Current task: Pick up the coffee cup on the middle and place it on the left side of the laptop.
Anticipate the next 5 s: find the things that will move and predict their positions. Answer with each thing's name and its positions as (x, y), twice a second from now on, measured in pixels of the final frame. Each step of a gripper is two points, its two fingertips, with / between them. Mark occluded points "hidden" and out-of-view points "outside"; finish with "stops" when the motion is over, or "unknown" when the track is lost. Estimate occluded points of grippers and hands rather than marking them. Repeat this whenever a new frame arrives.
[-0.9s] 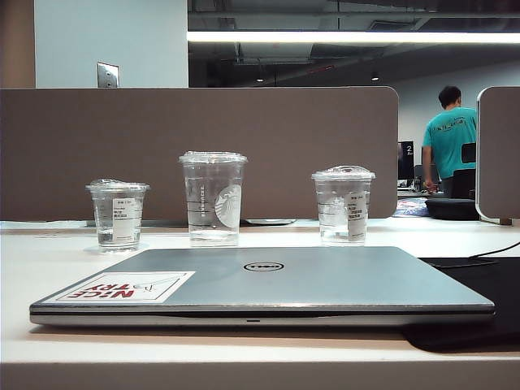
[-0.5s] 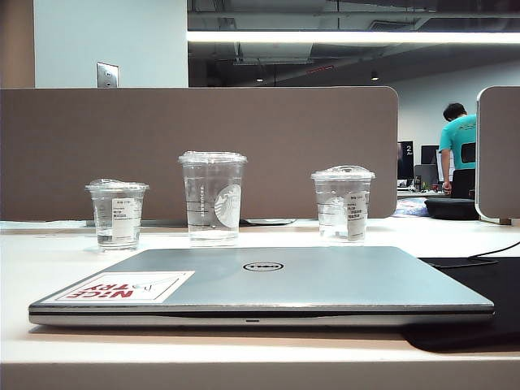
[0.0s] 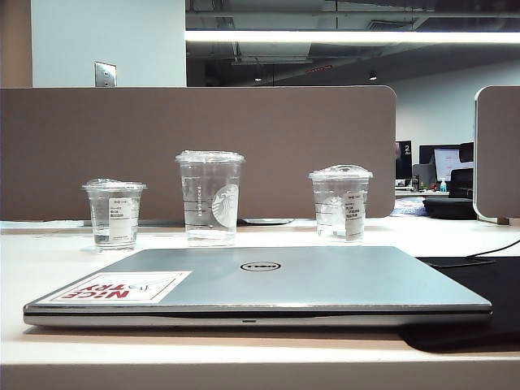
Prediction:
large clear Starbucks cup with lid: (211, 198) (211, 198) (211, 198) (211, 198) (211, 198) (220, 198) (223, 198) (224, 196) (212, 178) (141, 187) (70, 197)
robot's left gripper: outside outside (30, 142)/(85, 133) (147, 207)/(182, 199) (177, 227)/(209, 224) (207, 228)/(236, 226) (215, 222)/(244, 226) (219, 220)/(239, 223) (214, 193)/(233, 193) (109, 166)/(137, 167) (59, 208)/(93, 208)
robot's right gripper: outside (513, 211)/(513, 211) (513, 211)/(513, 211) (513, 211)/(513, 211) (513, 211)/(513, 211) (513, 211)/(513, 211) (513, 220)/(513, 220) stops

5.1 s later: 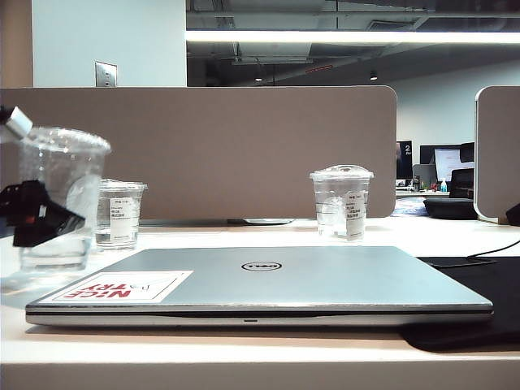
large clear Starbucks cup with lid: (60, 198) (55, 209) (59, 212) stops
robot's left gripper: (51, 215)/(86, 216) (42, 232)/(81, 233) (33, 239)/(83, 239) outside/(47, 203) (6, 139)/(9, 138) outside outside outside outside stops
robot's right gripper: (513, 220)/(513, 220) (513, 220)/(513, 220) (513, 219)/(513, 219) (513, 202)/(513, 202) outside outside outside outside outside stops

